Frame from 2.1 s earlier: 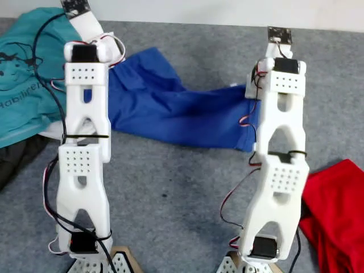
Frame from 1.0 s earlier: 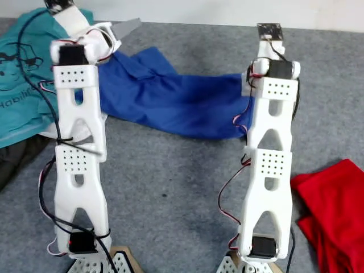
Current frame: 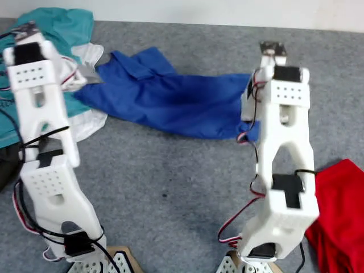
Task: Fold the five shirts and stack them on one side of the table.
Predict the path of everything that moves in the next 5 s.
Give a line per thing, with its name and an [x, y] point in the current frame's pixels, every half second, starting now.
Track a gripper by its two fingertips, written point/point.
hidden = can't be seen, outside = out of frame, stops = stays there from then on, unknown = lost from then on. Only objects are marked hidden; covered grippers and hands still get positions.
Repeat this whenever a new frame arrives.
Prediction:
blue polo shirt: [168, 99] [168, 99] [168, 99] [169, 99] [169, 99] [169, 99] [170, 100] [170, 108] [170, 114] [169, 122] [166, 136]
left gripper: [69, 94]/[104, 82] [73, 95]/[104, 84] [77, 95]/[92, 91] [85, 96]/[91, 95] [92, 98]/[97, 97] [95, 101]/[100, 100] [98, 107]/[103, 106] [101, 120]/[106, 119] [98, 129]/[103, 129] [93, 139]/[98, 139] [78, 150]/[84, 150]
right gripper: [256, 117]/[268, 117] [253, 130]/[261, 130] [253, 135]/[259, 135] [252, 137]/[258, 138] [252, 137]/[258, 138] [252, 135]/[258, 135] [253, 135]/[258, 136] [254, 151]/[259, 152] [254, 157]/[260, 157] [255, 164]/[261, 163] [256, 177]/[262, 176]

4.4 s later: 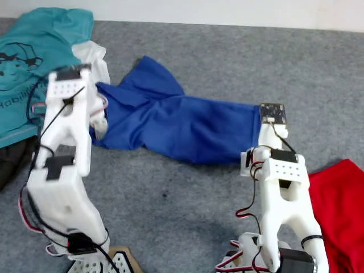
blue polo shirt: [170, 119] [166, 133] [162, 147] [161, 153] [163, 156] [166, 159] stops
left gripper: [96, 137]/[101, 136] [81, 148]/[86, 148] [67, 159]/[72, 159] [59, 162]/[77, 155] [59, 151]/[92, 138] [73, 135]/[106, 121] [84, 131]/[114, 113] [89, 132]/[116, 113] [98, 133]/[119, 121] [108, 136]/[122, 128] [112, 137]/[120, 133]
right gripper: [255, 161]/[260, 161] [256, 174]/[261, 173] [257, 187]/[262, 186] [259, 190]/[265, 189] [261, 181]/[270, 180] [255, 155]/[267, 155] [248, 139]/[260, 139] [251, 137]/[261, 137] [248, 135]/[259, 135] [245, 139]/[255, 140] [253, 145]/[260, 145]

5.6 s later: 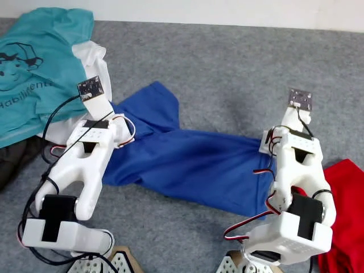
left gripper: [115, 136]/[120, 133] [115, 136]/[120, 133] [115, 136]/[120, 133] [115, 136]/[120, 133] [115, 136]/[120, 133] [114, 136]/[119, 133] [114, 136]/[119, 134] [114, 136]/[119, 134] [115, 136]/[122, 134] [116, 136]/[125, 134] [117, 135]/[143, 128]
right gripper: [271, 148]/[277, 150] [282, 150]/[288, 151] [257, 139]/[268, 140] [262, 155]/[271, 156] [279, 159]/[284, 160] [268, 158]/[275, 159] [258, 158]/[265, 159] [252, 158]/[259, 159] [254, 159]/[261, 160] stops

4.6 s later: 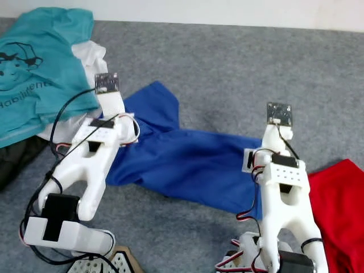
left gripper: [117, 136]/[125, 134] [117, 134]/[147, 127] [117, 135]/[144, 128] [121, 134]/[134, 132] [128, 122]/[136, 121] [143, 110]/[150, 109] [150, 104]/[166, 100] [152, 98]/[182, 90] [152, 101]/[160, 99] [151, 107]/[158, 105] [153, 113]/[159, 112]

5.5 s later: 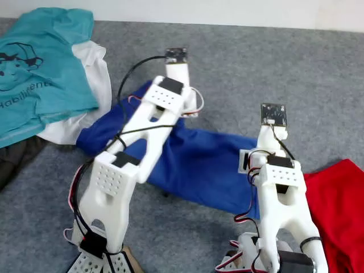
left gripper: [178, 114]/[184, 114] [181, 116]/[187, 116] [170, 107]/[176, 107] [163, 102]/[179, 101] [163, 102]/[192, 100] [163, 103]/[190, 102] [163, 101]/[180, 100] [162, 96]/[167, 96] [161, 96]/[166, 96] [154, 100]/[159, 100] [139, 115]/[144, 114]

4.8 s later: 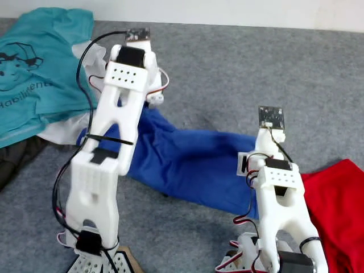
blue polo shirt: [172, 153] [177, 161] [182, 165] [184, 165] [184, 165] [184, 165] [184, 165] [183, 165] [181, 165] stops
left gripper: [144, 106]/[150, 106] [131, 129]/[136, 129] [121, 154]/[134, 152] [117, 150]/[159, 143] [100, 150]/[128, 135] [92, 155]/[109, 143] [91, 149]/[100, 142] [87, 144]/[93, 139] [78, 143]/[84, 138] [67, 143]/[73, 138] [59, 143]/[65, 137]
right gripper: [253, 162]/[258, 163] [252, 162]/[258, 163] [251, 162]/[257, 163] [251, 164]/[256, 164] [232, 154]/[240, 153] [183, 152]/[192, 150] [152, 156]/[161, 153] [137, 169]/[146, 164] [129, 174]/[137, 169] [125, 173]/[132, 168] [122, 172]/[128, 167]

